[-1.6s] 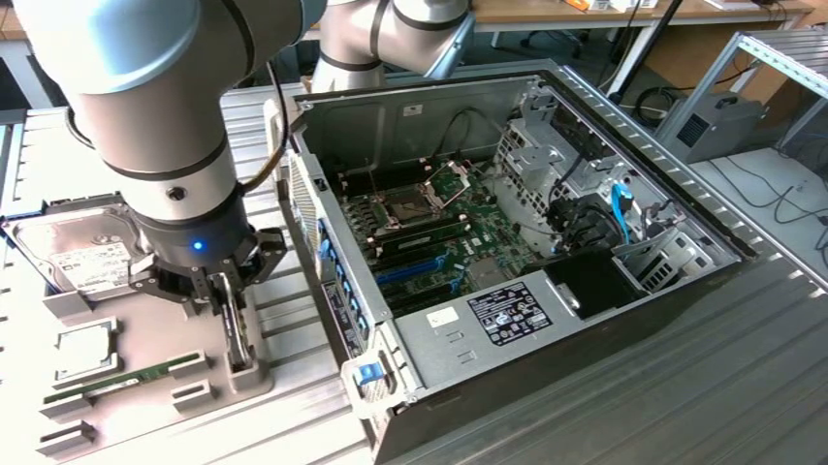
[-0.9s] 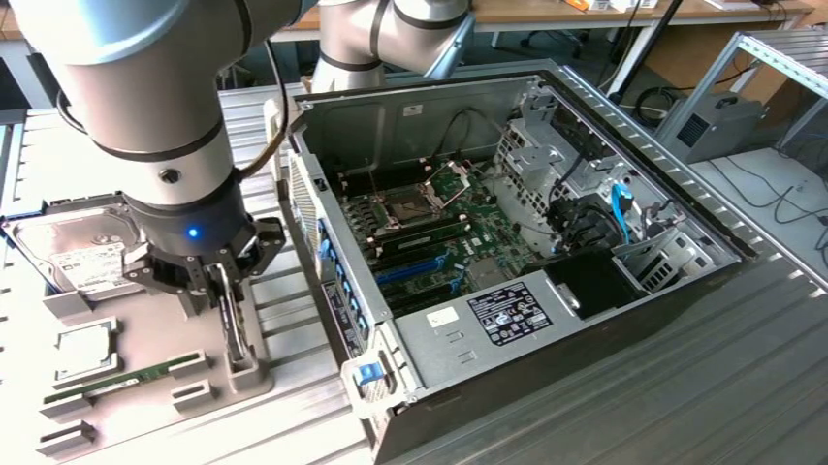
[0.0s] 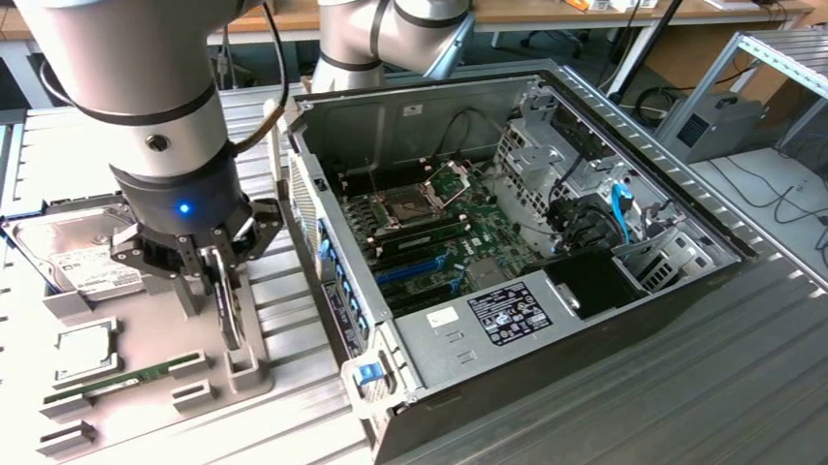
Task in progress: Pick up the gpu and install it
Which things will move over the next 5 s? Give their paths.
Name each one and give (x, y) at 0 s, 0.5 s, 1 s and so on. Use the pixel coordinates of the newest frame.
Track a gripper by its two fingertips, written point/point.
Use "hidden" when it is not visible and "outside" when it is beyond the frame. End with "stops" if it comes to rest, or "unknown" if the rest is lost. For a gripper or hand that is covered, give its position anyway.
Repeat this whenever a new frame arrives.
graphics card: (224, 287) (221, 278) (219, 269) (216, 262) (213, 254) (211, 246) (207, 237) (204, 227) (200, 218) (196, 206) (193, 198)
gripper: (234, 282)/(215, 287) (231, 274)/(212, 278) (229, 266)/(209, 271) (227, 259)/(207, 263) (224, 251)/(204, 256) (221, 242)/(200, 247) (218, 231)/(196, 235) (215, 220)/(192, 224) (211, 209)/(188, 213) (208, 198)/(184, 202) (205, 189)/(181, 194)

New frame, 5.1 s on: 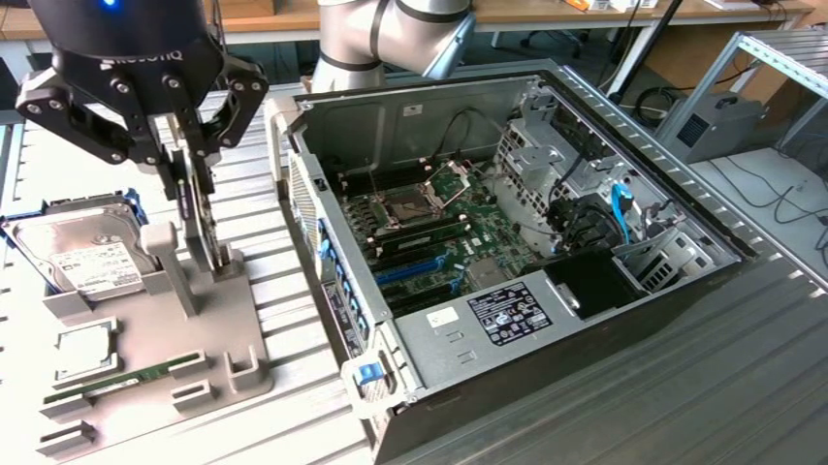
graphics card: (193, 196) (192, 195) (194, 193) (201, 192) (208, 190) (217, 188) (228, 184) (243, 180) (262, 176) (282, 172) (301, 169)
gripper: (205, 187)/(180, 192) (204, 184)/(179, 188) (204, 184)/(179, 188) (206, 183)/(181, 188) (215, 182)/(191, 186) (226, 179)/(202, 184) (237, 176)/(214, 180) (249, 172)/(226, 177) (267, 168)/(245, 172) (292, 163)/(270, 166) (310, 159)/(289, 163)

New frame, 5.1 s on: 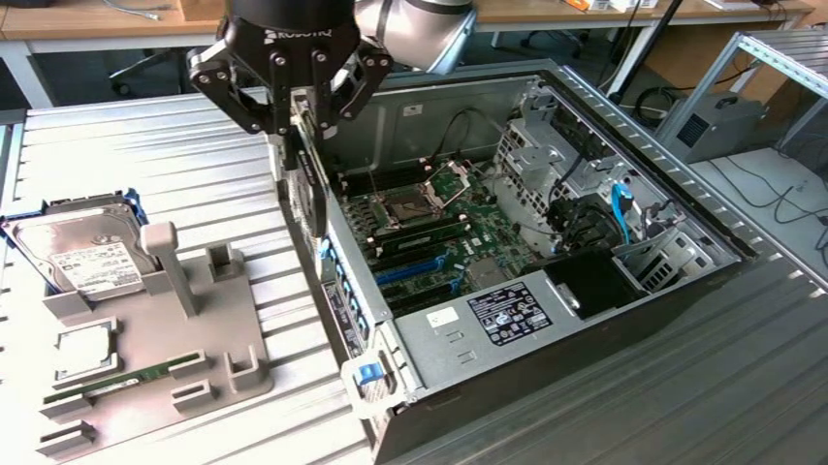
graphics card: (305, 168) (323, 163) (342, 159) (361, 155) (384, 151) (407, 147) (428, 142) (449, 137) (470, 133) (490, 128) (504, 124)
gripper: (314, 158)/(293, 162) (332, 155)/(312, 158) (350, 152)/(330, 155) (368, 149)/(348, 152) (386, 145)/(367, 148) (402, 142)/(384, 145) (435, 136)/(418, 139) (454, 133)/(438, 135) (482, 128)/(466, 130) (501, 124)/(486, 127) (516, 122)/(502, 124)

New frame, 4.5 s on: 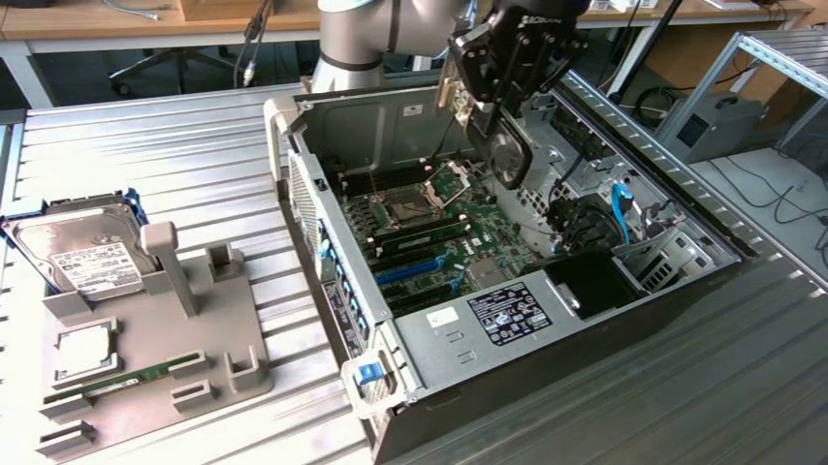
graphics card: (490, 128) (504, 124) (517, 121) (528, 117) stops
gripper: (501, 124)/(486, 127) (516, 122)/(502, 124) (530, 119)/(516, 122) (542, 117)/(529, 119) stops

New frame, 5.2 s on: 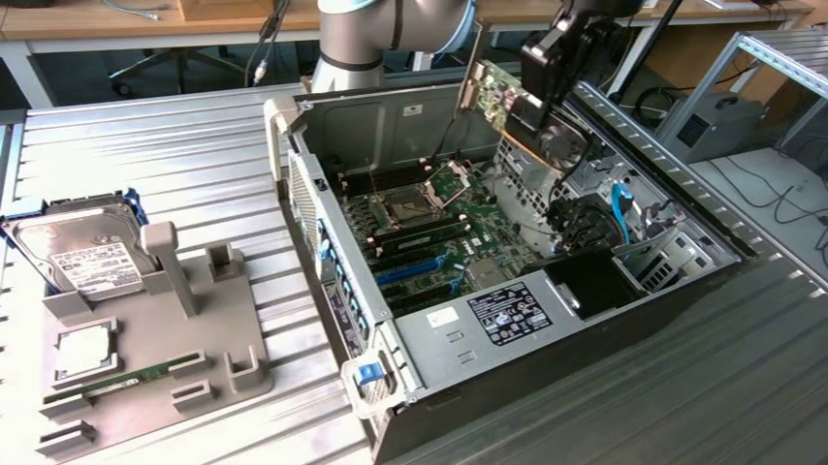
graphics card: (529, 116) (527, 117) (525, 117) (523, 117) (521, 118) (518, 119) (515, 120) (514, 120) (511, 122) stops

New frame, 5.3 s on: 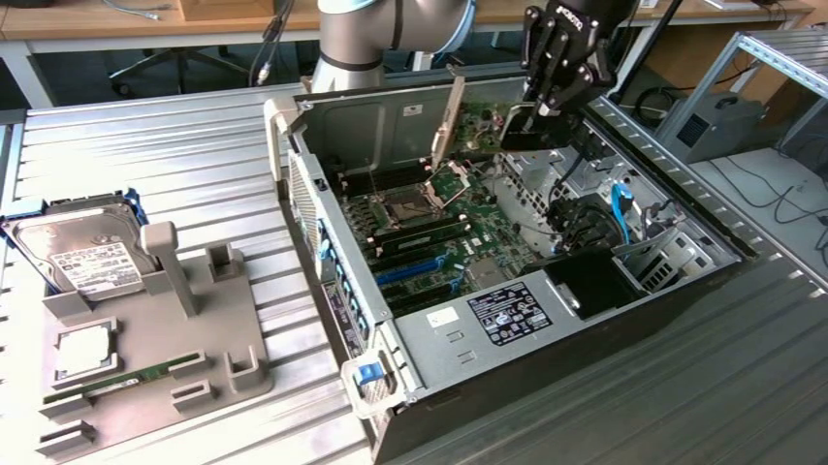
graphics card: (508, 127) (508, 128) (507, 129) (507, 130) (507, 130) (507, 130) (503, 132) (484, 140) (465, 148) (449, 161) (441, 190)
gripper: (527, 116)/(533, 126) (526, 116)/(533, 126) (525, 116)/(534, 126) (524, 116)/(534, 126) (524, 116)/(533, 126) (524, 116)/(533, 126) (523, 116)/(533, 126) (516, 117)/(526, 127) (505, 119)/(515, 130) (469, 138)/(477, 149) (457, 180)/(465, 191)

